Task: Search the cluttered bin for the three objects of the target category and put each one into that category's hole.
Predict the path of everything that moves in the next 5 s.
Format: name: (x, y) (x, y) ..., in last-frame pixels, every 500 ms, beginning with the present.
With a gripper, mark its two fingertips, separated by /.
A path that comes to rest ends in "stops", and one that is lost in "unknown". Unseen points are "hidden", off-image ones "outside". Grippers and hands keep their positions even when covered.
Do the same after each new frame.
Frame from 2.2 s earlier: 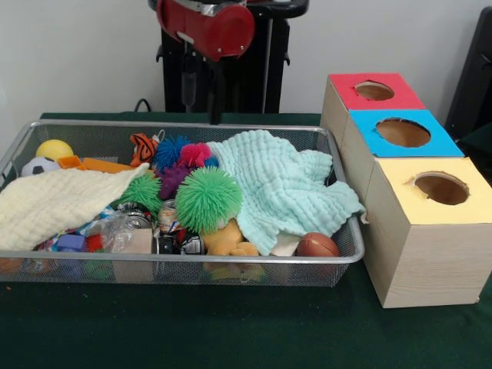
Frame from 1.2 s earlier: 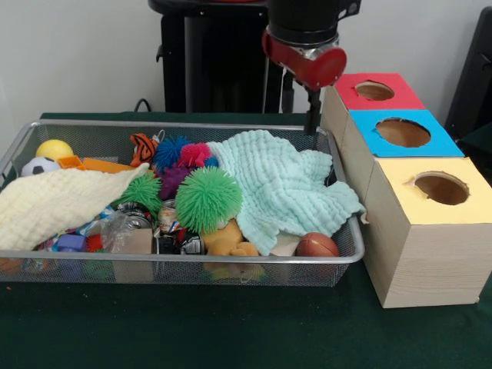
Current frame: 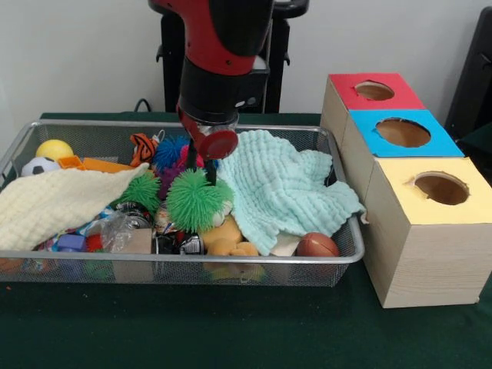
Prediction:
mint green cloth: (281, 188) (281, 188) (281, 188) (281, 188) (281, 188) (281, 188) (281, 188) (281, 189) (280, 191) (279, 191) (280, 178)
gripper: (198, 188)/(187, 170) (189, 171)/(179, 154) (225, 132)/(212, 116) (230, 128)/(218, 112) (237, 155)/(225, 138) (250, 170)/(238, 153) (271, 185)/(259, 168) (285, 197)/(274, 180) (273, 205)/(265, 193) (265, 207)/(265, 207) (259, 161)/(259, 161)

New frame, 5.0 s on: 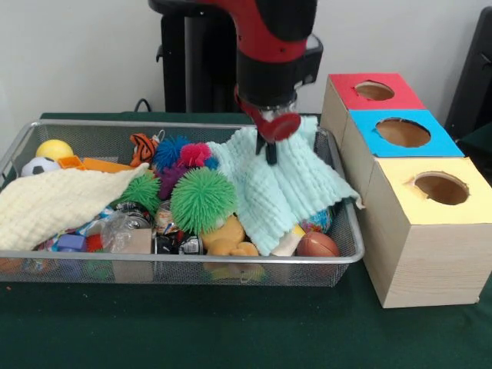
mint green cloth: (280, 178) (208, 125) (118, 111) (91, 115) (109, 130) (142, 139) (176, 143) (193, 153) (218, 164) (238, 163) (253, 159)
gripper: (259, 161)/(259, 161) (186, 101)/(186, 101) (94, 72)/(94, 72) (61, 73)/(61, 73) (73, 93)/(73, 93) (113, 105)/(113, 105) (156, 112)/(156, 112) (179, 126)/(179, 126) (223, 141)/(223, 141) (249, 140)/(249, 140) (259, 133)/(259, 133)

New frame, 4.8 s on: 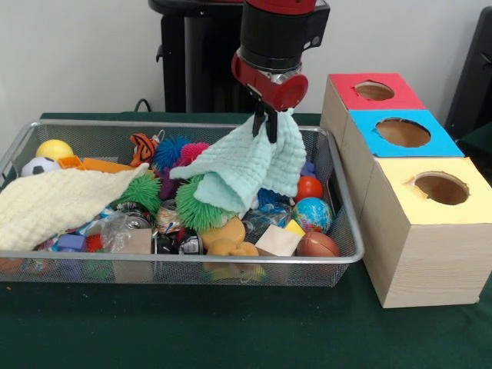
mint green cloth: (248, 161) (261, 155) (271, 167) (271, 167) (271, 167) (271, 167) (271, 167) (271, 167) (271, 166) (274, 163) (274, 161)
large green spiky ball: (208, 200) (207, 200) (207, 200) (207, 200) (207, 200) (207, 200) (207, 200) (207, 200) (210, 199) (228, 195) (255, 189)
cream cloth: (55, 203) (55, 203) (55, 203) (55, 203) (55, 203) (55, 203) (55, 204) (58, 204) (68, 204) (80, 205) (80, 206)
tan plush toy: (228, 243) (228, 243) (228, 243) (228, 243) (228, 243) (228, 243) (228, 243) (228, 243) (229, 243) (237, 242) (242, 239)
gripper: (256, 137)/(256, 137) (265, 125)/(263, 123) (269, 131)/(254, 117) (254, 120)/(239, 105) (200, 142)/(186, 125) (155, 188)/(143, 169) (109, 216)/(100, 197) (108, 235)/(102, 217) (163, 242)/(154, 225) (217, 237)/(205, 222) (246, 225)/(234, 210)

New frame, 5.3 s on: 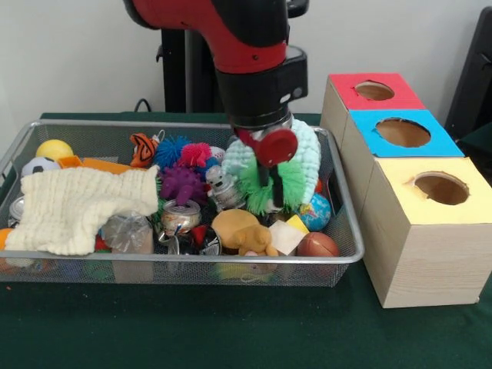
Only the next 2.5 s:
large green spiky ball: (271, 184) (261, 197) stops
gripper: (276, 200)/(263, 186) (320, 151)/(304, 137) (261, 157)/(242, 142) (174, 155)/(157, 138) (78, 174)/(69, 155) (49, 208)/(43, 189)

